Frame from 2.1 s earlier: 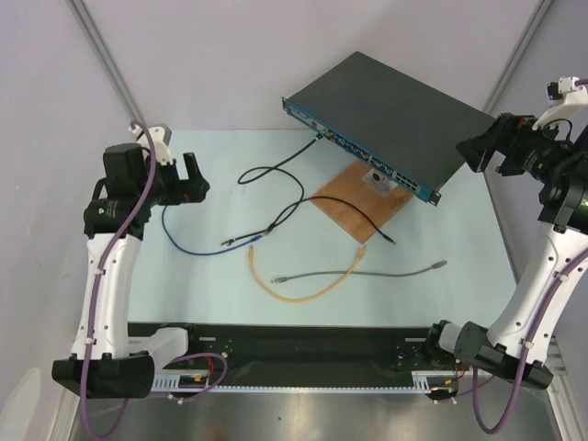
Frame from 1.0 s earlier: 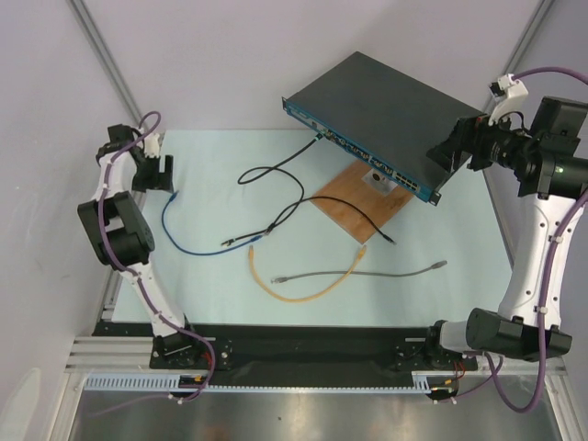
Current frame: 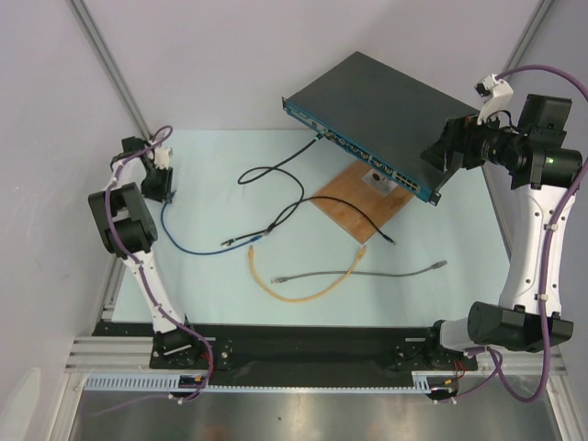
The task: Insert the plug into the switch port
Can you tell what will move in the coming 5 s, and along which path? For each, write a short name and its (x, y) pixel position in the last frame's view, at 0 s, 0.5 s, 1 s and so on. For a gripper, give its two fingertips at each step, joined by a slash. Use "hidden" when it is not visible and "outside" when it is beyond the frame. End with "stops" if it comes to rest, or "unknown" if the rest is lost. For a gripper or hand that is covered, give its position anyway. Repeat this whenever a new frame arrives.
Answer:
blue ethernet cable: (193, 252) (197, 254) (201, 219) (229, 220) (239, 201) (267, 200) (266, 199) (264, 198) (266, 198) (268, 210) (275, 244)
robot's left gripper: (164, 202)/(172, 202) (176, 198)/(176, 198) (193, 142)/(193, 142) (220, 142)/(220, 142) (269, 152)/(269, 152) (290, 166)/(290, 166) (293, 166)/(293, 166) (297, 168)/(297, 168) (302, 166)/(308, 176) (272, 171)/(290, 196) (306, 209)/(310, 223)
robot's right gripper: (423, 154)/(452, 146) (422, 149)/(450, 142) (421, 134)/(447, 124) (399, 126)/(410, 124) (351, 139)/(358, 139) (327, 156)/(334, 154) (320, 166)/(324, 164) (315, 170)/(318, 169) (317, 172)/(317, 172) (328, 191)/(328, 191) (323, 207)/(323, 207)

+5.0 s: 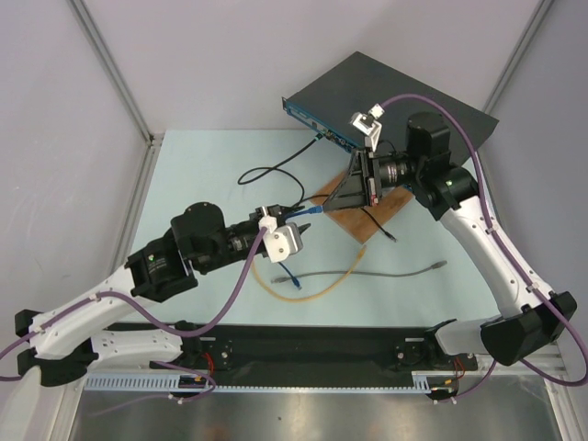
blue ethernet cable: (275, 243) (276, 248) (285, 243) (312, 249) (335, 248) (340, 243) (343, 240) (348, 243) (353, 247) stops
robot's left gripper: (305, 209)/(310, 223) (309, 213)/(311, 218) (315, 219)/(315, 219) (346, 214)/(346, 214) (372, 209)/(372, 209) (381, 199)/(381, 199) (384, 193)/(384, 193) (391, 195)/(391, 195) (400, 204)/(400, 204) (402, 200)/(402, 200) (401, 198)/(401, 198)
robot's right gripper: (323, 206)/(323, 206) (322, 210)/(322, 210) (328, 203)/(327, 197) (424, 140)/(440, 145) (465, 162)/(475, 183) (454, 164)/(461, 184) (446, 161)/(451, 177) (446, 161)/(450, 176) (447, 164)/(450, 175) stops

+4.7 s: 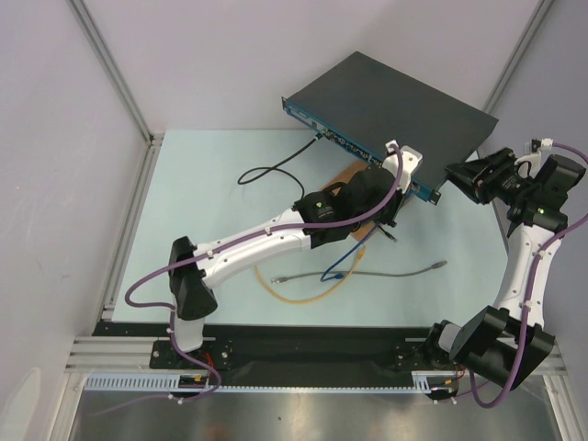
blue ethernet cable: (356, 245) (356, 243) (359, 242) (362, 241) (365, 240) (369, 241) stops
robot's left gripper: (401, 201)/(401, 201) (401, 197)/(401, 197) (404, 196)/(404, 196) (407, 195)/(407, 195) (409, 195)/(409, 195) (417, 194)/(417, 194) stops
robot's right gripper: (447, 166)/(450, 175) (447, 166)/(449, 175) (447, 166)/(449, 174) (448, 166)/(450, 174) (449, 165)/(451, 173) (454, 163)/(456, 170) (448, 174)/(454, 184) (435, 185)/(444, 197) (434, 177)/(437, 193) (434, 177)/(435, 188) (432, 175)/(435, 187)

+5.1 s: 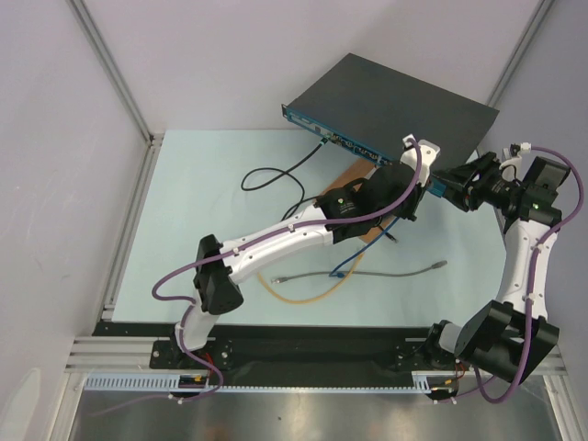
yellow ethernet cable: (306, 299) (306, 299) (306, 299) (306, 299) (306, 298) (288, 295) (267, 307) (270, 337) (269, 353) (274, 349) (263, 311)
robot's left gripper: (420, 195)/(420, 195) (387, 178)/(406, 194) (279, 204)/(296, 233) (235, 250)/(242, 276) (248, 259)/(261, 268) (256, 258)/(256, 258) (260, 229)/(260, 229) (286, 262)/(286, 262) (292, 274)/(292, 274) (294, 275)/(294, 275) (284, 224)/(289, 241)
robot's right gripper: (432, 175)/(435, 187) (432, 177)/(434, 190) (439, 171)/(446, 189) (452, 163)/(465, 176) (453, 157)/(473, 167) (441, 149)/(462, 153) (398, 155)/(419, 134) (324, 257)/(322, 218) (308, 264)/(305, 238) (305, 255)/(305, 252) (313, 211)/(313, 210)

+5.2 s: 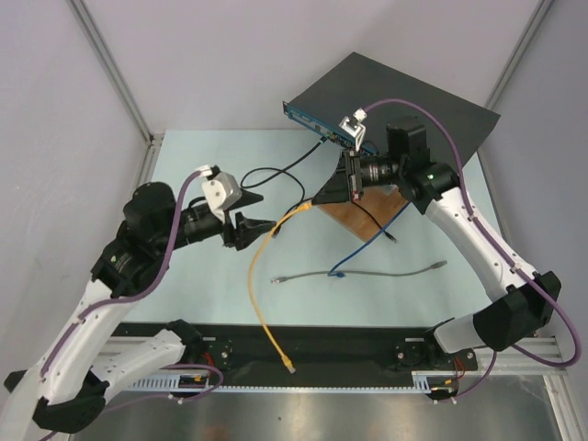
yellow ethernet cable: (254, 286) (245, 304) (245, 288) (254, 296) (288, 297) (322, 287) (356, 278) (377, 272) stops
robot's left gripper: (265, 199)/(277, 222) (285, 197)/(292, 215) (291, 202)/(294, 208) (299, 206)/(299, 206) (338, 214)/(338, 214) (376, 199)/(376, 199) (389, 203)/(389, 203) (394, 201)/(394, 201) (398, 199)/(398, 199) stops
robot's right gripper: (312, 200)/(313, 200) (308, 197)/(309, 198) (309, 197)/(310, 198) (315, 191)/(316, 194) (421, 134)/(431, 146) (464, 163)/(471, 185) (440, 160)/(445, 177) (436, 163)/(438, 177) stops

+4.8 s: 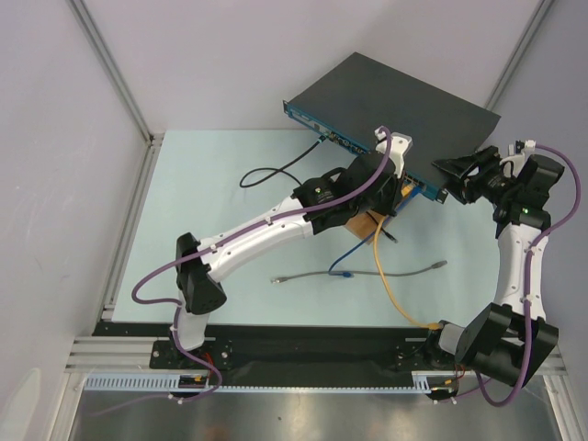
blue ethernet cable: (368, 239) (367, 240) (371, 245) (373, 247) (373, 247) (373, 247) (372, 247) (371, 247) (373, 248) stops
yellow ethernet cable: (380, 272) (381, 272) (381, 272) (380, 271) (380, 270) (380, 269) (379, 268) (383, 264) (390, 260) (395, 257) (394, 257)

